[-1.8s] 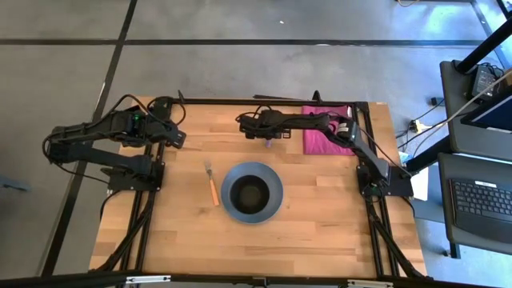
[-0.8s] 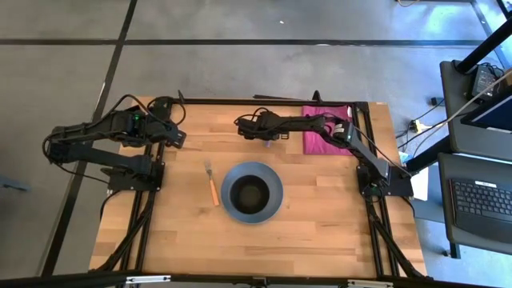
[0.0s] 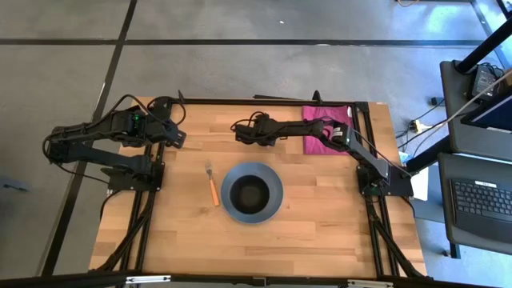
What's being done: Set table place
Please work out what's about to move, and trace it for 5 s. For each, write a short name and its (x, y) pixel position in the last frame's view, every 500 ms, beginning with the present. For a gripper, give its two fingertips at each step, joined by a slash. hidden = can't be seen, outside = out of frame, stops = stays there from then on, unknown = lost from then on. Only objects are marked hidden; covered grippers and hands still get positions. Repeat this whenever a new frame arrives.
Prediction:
robot's left gripper: (168, 122)/(175, 126) (168, 122)/(175, 126) (167, 121)/(174, 124) (167, 120)/(174, 123) (167, 120)/(174, 123) (167, 120)/(174, 123) (167, 120)/(174, 123) (168, 138)/(172, 141) (183, 150)/(183, 150) (191, 159)/(191, 159) (199, 157)/(199, 157)
robot's right gripper: (265, 132)/(268, 132) (258, 126)/(260, 125) (262, 166)/(264, 164) (264, 201)/(266, 199) (264, 199)/(266, 198) (256, 202)/(259, 199) (248, 193)/(253, 190) (224, 174)/(230, 171) (214, 170)/(219, 167) stops

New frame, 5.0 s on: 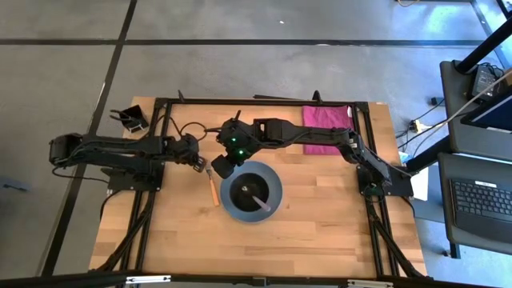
robot's left gripper: (199, 157)/(199, 157) (200, 158)/(200, 158) (204, 161)/(205, 161) (210, 161)/(210, 161) (211, 160)/(211, 160) (214, 153)/(214, 154) (203, 113)/(203, 114) (144, 90)/(144, 90) (166, 113)/(166, 113) (192, 130)/(192, 130) (201, 138)/(201, 139)
robot's right gripper: (215, 171)/(219, 168) (215, 171)/(219, 168) (215, 171)/(219, 168) (215, 171)/(219, 168) (215, 171)/(219, 167) (228, 165)/(232, 160) (281, 136)/(287, 130) (344, 110)/(347, 102) (345, 123)/(347, 116) (321, 148)/(321, 142) (325, 153)/(324, 148)

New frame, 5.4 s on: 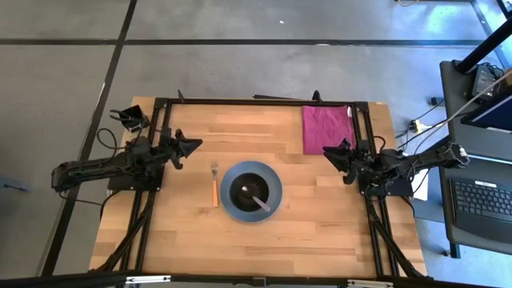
robot's left gripper: (203, 140)/(203, 141) (205, 144)/(205, 144) (205, 146)/(206, 147) (204, 145)/(204, 146) (202, 149)/(202, 151) stops
robot's right gripper: (323, 154)/(323, 149) (318, 158)/(319, 154) (316, 162)/(318, 157) (319, 160)/(320, 155) (324, 156)/(323, 152) stops

